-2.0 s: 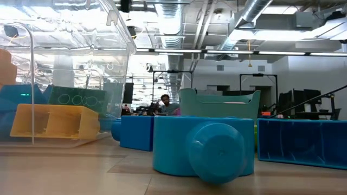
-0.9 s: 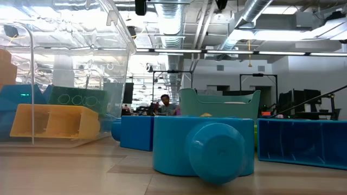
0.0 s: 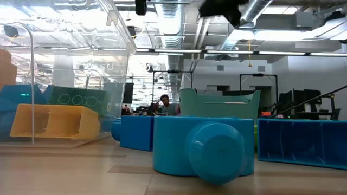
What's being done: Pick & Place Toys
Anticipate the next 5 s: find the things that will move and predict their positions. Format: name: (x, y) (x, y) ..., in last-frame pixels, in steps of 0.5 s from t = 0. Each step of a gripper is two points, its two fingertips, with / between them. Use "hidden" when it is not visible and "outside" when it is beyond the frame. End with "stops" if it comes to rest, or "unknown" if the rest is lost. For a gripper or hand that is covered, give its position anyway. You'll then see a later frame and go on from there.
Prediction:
robot's right gripper: (198, 11)/(199, 16) (223, 48)/(225, 51) (229, 98)/(233, 101) (218, 105)/(227, 109) (220, 109)/(232, 112) (219, 130)/(229, 132) (215, 129)/(215, 129) (199, 74)/(199, 75) (195, 21)/(195, 21) outside outside

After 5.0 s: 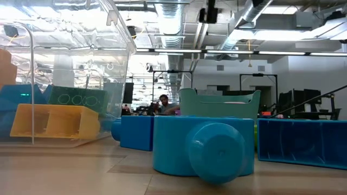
small yellow block: hidden hidden hidden hidden hidden hidden hidden hidden (31, 9) (6, 24) (3, 64)
robot's left gripper: outside outside outside outside outside outside outside (124, 2)/outside (55, 23)/(44, 1) (11, 47)/outside (11, 49)/outside
robot's right gripper: outside outside outside outside outside outside outside outside/(189, 6) outside/(190, 5) outside/(190, 3) outside/(190, 2)

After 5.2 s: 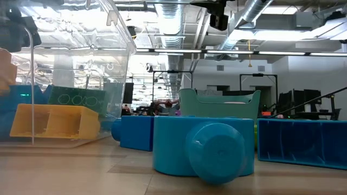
small yellow block: (2, 84) (1, 90) (1, 94) stops
robot's left gripper: (12, 50)/outside (14, 44)/outside (42, 18)/outside outside outside outside outside outside stops
robot's right gripper: outside/(190, 2) outside/(190, 3) (206, 46)/(213, 56) (223, 87)/(237, 93) (222, 104)/(235, 109) (210, 116)/(224, 121) (209, 124)/(223, 129) (207, 130)/(221, 133) (206, 130)/(220, 133) (205, 131)/(218, 133) (204, 131)/(218, 135)

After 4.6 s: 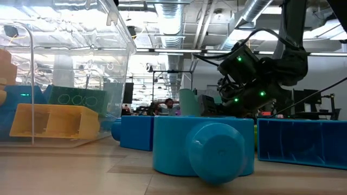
robot's right gripper: (204, 131)/(218, 133) (204, 131)/(218, 135) (210, 132)/(225, 137) (217, 133)/(232, 136) (228, 125)/(244, 128) (214, 119)/(231, 123) (212, 120)/(229, 126) (209, 119)/(224, 126) (205, 125)/(221, 130) (210, 130)/(221, 130) (207, 99)/(216, 102)

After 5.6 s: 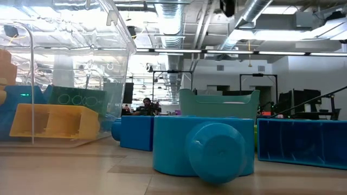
small green block: hidden hidden hidden (109, 3) (106, 5) (105, 26) (109, 103) stops
robot's right gripper: outside outside outside outside/(107, 7) outside/(111, 18) outside/(109, 15) outside/(109, 15) outside/(132, 8) (163, 2)/(160, 31) (167, 9)/(165, 32) outside/(202, 14)

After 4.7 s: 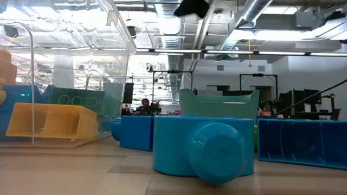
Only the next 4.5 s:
flat blue toy piece: (117, 124) (117, 124) (117, 124) (117, 124) (117, 124) (117, 124) (117, 124) (125, 119) (141, 106) (153, 56)
robot's right gripper: outside/(175, 17) outside/(214, 18) (205, 45)/(202, 57) (182, 72)/(180, 77) (146, 93)/(147, 96) (138, 114)/(140, 115) (132, 133)/(135, 131) (135, 136)/(138, 135) (152, 120)/(156, 118) (160, 58)/(162, 60)

